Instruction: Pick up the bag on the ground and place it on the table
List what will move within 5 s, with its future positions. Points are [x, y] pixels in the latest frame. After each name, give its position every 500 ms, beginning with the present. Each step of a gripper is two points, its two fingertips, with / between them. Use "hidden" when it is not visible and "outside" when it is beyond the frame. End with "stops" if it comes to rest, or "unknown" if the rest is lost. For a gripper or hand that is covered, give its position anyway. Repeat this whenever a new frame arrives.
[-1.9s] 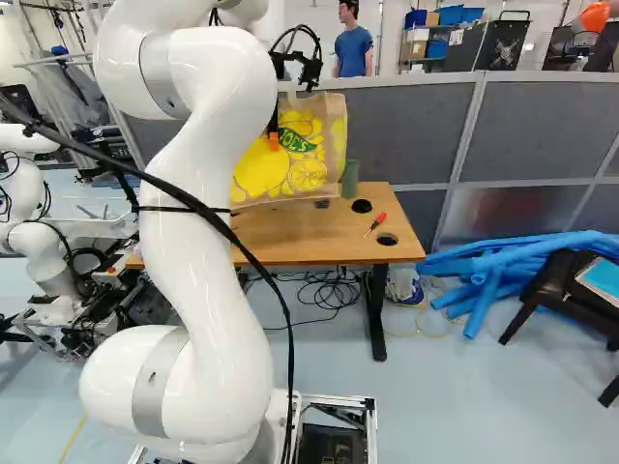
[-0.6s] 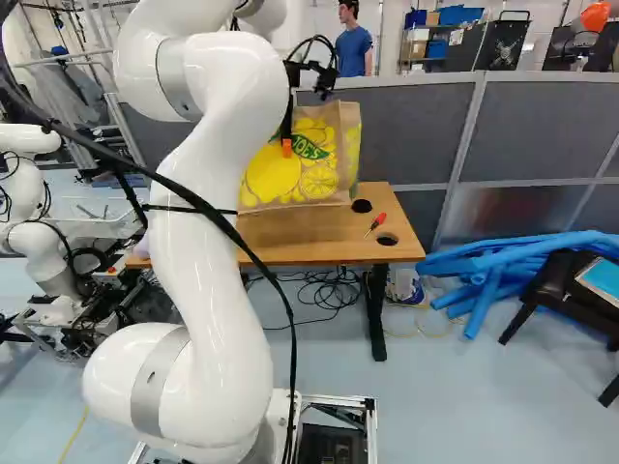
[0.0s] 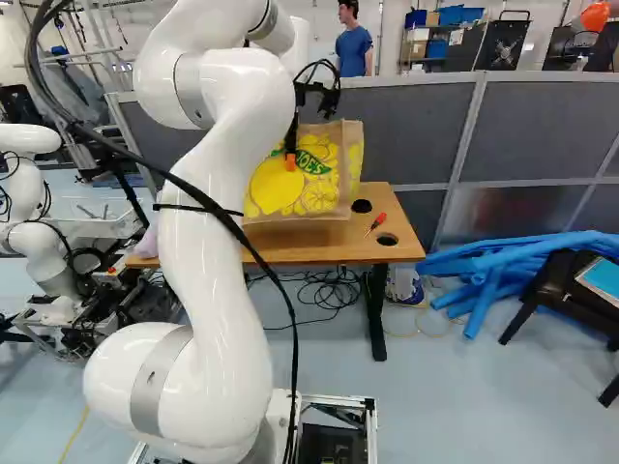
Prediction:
Trader Joe's lemon tote bag: [299, 173] [301, 182] [303, 190] [303, 198] [303, 204] [303, 206] [303, 206] [303, 206] [303, 206] [303, 206] [304, 197]
robot gripper with orange fingertips: [291, 170]/[290, 166] [293, 178]/[292, 174] [295, 186]/[294, 183] [296, 189]/[295, 184] [297, 185]/[295, 176] [296, 176]/[294, 166] [294, 165]/[293, 155] [292, 155]/[291, 145] [291, 149]/[290, 140] stops

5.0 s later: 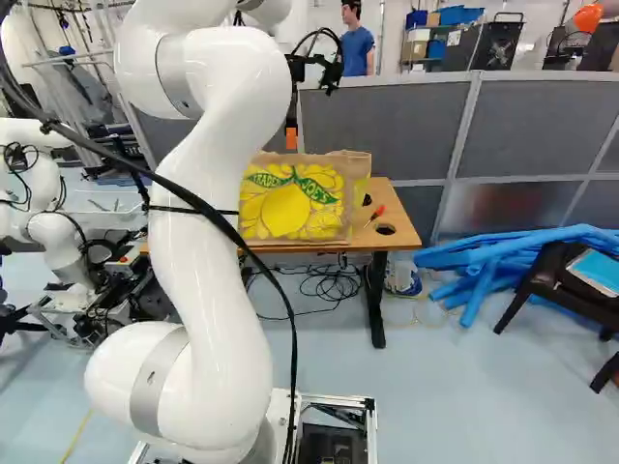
Trader Joe's lemon tote bag: [304, 197] [306, 190] [308, 185] [310, 179] [313, 174] stops
robot gripper with orange fingertips: [291, 148]/[290, 139] [291, 148]/[290, 139] [291, 148]/[290, 139] [291, 148]/[290, 139] [291, 148]/[290, 139] [292, 149]/[290, 139] [294, 152]/[290, 142] [297, 158]/[291, 145] [301, 166]/[291, 149] [307, 175]/[290, 155] [311, 185]/[287, 164]

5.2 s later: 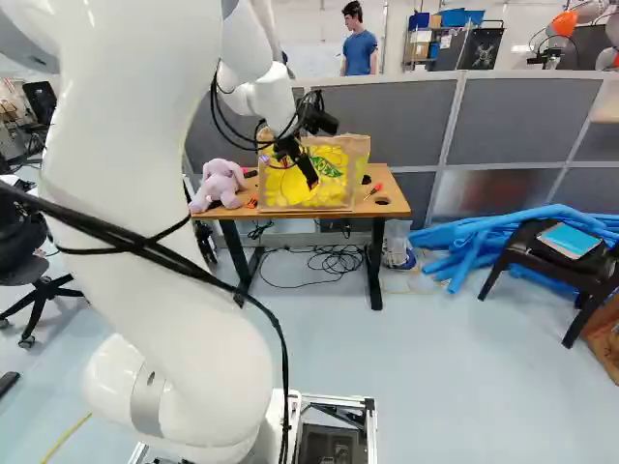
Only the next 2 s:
robot gripper with orange fingertips: [313, 188]/[286, 167] [315, 197]/[281, 180] [316, 205]/[276, 193] [315, 213]/[271, 205] [314, 221]/[267, 218]

